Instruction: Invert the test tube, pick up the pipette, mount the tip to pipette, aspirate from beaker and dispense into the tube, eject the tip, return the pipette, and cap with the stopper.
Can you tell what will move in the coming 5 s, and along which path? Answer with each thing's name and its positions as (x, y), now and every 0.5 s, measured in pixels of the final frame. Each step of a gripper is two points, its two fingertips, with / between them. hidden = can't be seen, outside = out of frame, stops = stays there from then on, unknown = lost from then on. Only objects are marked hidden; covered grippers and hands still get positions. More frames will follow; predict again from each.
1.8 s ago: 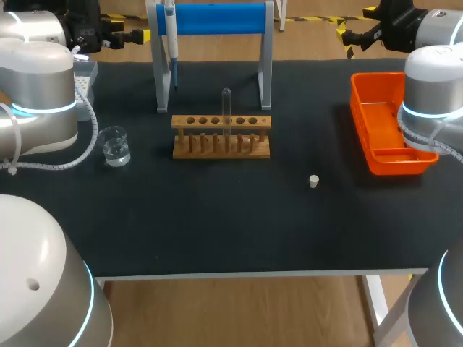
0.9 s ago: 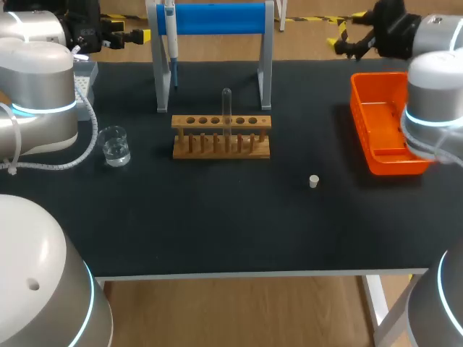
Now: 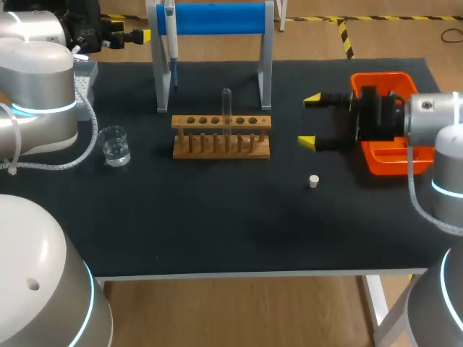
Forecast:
robot's left gripper: (125, 25)/(148, 32) (125, 25)/(148, 32) (125, 25)/(149, 32) (144, 62)/(163, 80) (150, 95)/(166, 119) (151, 102)/(166, 125) stops
robot's right gripper: (297, 137)/(301, 104) (284, 140)/(291, 110) (283, 139)/(290, 109) (283, 139)/(290, 109) (283, 139)/(290, 109) (283, 139)/(290, 109) (277, 135)/(281, 105) (257, 119)/(255, 92) (240, 114)/(235, 93) (232, 114)/(227, 96) (224, 115)/(219, 97)

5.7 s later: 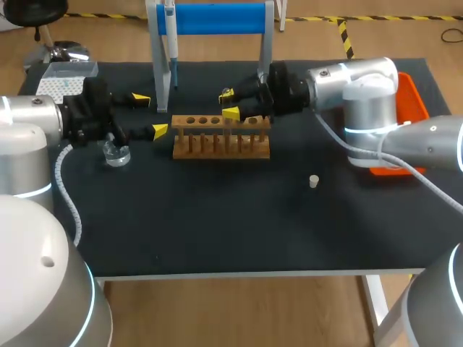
clear glass test tube: (227, 120) (227, 120) (227, 120) (227, 120) (227, 120) (228, 115) (228, 109) (230, 104) (233, 99) (237, 100) (241, 103)
robot's right gripper: (220, 113)/(217, 102) (218, 110)/(216, 101) (218, 111)/(216, 103) (217, 111)/(215, 101) (216, 108)/(215, 103) (216, 102)/(215, 97) (218, 95)/(218, 90) (216, 87)/(216, 81) (220, 80)/(220, 74) (223, 80)/(222, 75) (232, 71)/(232, 69)

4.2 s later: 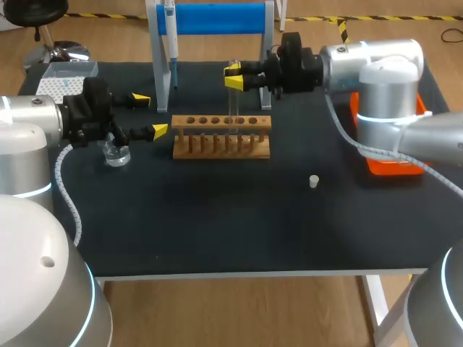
clear glass test tube: (234, 98) (239, 101) (243, 105) (246, 107) stops
robot's left gripper: (150, 102)/(166, 125) (150, 102)/(166, 125) (150, 102)/(166, 125) (150, 102)/(166, 125) (150, 102)/(166, 125) (150, 102)/(166, 125) (150, 102)/(166, 125) (161, 89)/(175, 118) (171, 86)/(184, 125) (190, 84)/(197, 126) (200, 93)/(205, 125)
robot's right gripper: (222, 80)/(222, 74) (224, 78)/(224, 73) (234, 75)/(233, 74) (233, 78)/(233, 81) (232, 81)/(233, 88) stops

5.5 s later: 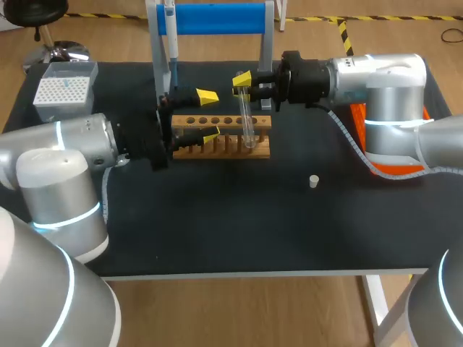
robot's left gripper: (217, 100)/(219, 130) (236, 104)/(234, 133) (251, 111)/(248, 137) (262, 120)/(258, 141) (263, 119)/(260, 137) (260, 117)/(257, 132) (258, 123)/(257, 129) stops
robot's right gripper: (230, 83)/(230, 90) (230, 83)/(230, 90) (230, 83)/(230, 90) (230, 83)/(230, 90) (230, 83)/(230, 90) (230, 83)/(230, 90) (230, 83)/(230, 90) (231, 77)/(230, 96) (237, 71)/(236, 97) (272, 82)/(273, 92) (269, 108)/(278, 102)

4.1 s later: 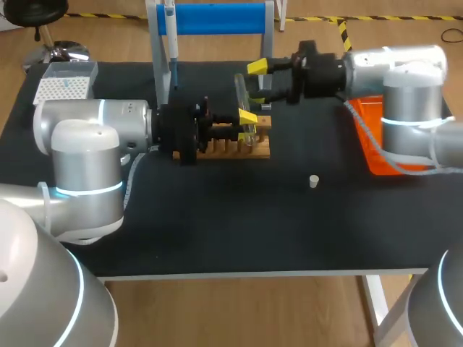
clear glass test tube: (245, 110) (245, 110) (245, 110) (245, 110) (245, 110) (245, 110) (245, 110) (245, 110) (245, 110) (242, 106) (240, 98)
robot's left gripper: (257, 123)/(257, 130) (257, 123)/(257, 130) (257, 123)/(257, 130) (257, 123)/(257, 130) (257, 123)/(257, 130) (257, 123)/(257, 130) (257, 123)/(257, 130) (257, 123)/(257, 130) (257, 123)/(257, 130) (256, 120)/(255, 127) (246, 95)/(246, 105)
robot's right gripper: (245, 70)/(244, 94) (274, 88)/(276, 94) (269, 112)/(278, 104) (266, 130)/(277, 116) (260, 141)/(271, 122) (252, 144)/(264, 122) (250, 146)/(263, 124) stops

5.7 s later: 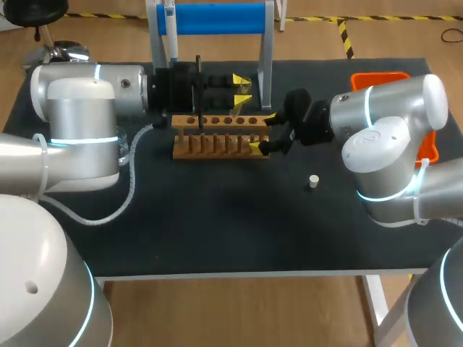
clear glass test tube: (240, 98) (243, 95) (237, 91) (234, 89) (232, 87) (232, 86) (233, 87) (235, 88) (233, 89) (231, 92) (231, 94)
robot's left gripper: (251, 86)/(252, 95) (252, 79)/(253, 86) (247, 69)/(249, 76) (240, 62)/(242, 69) (240, 62)/(241, 69) (240, 62)/(241, 69) (242, 64)/(244, 70) (243, 64)/(245, 70) (241, 67)/(242, 73) (238, 71)/(240, 76) (240, 74)/(242, 80)

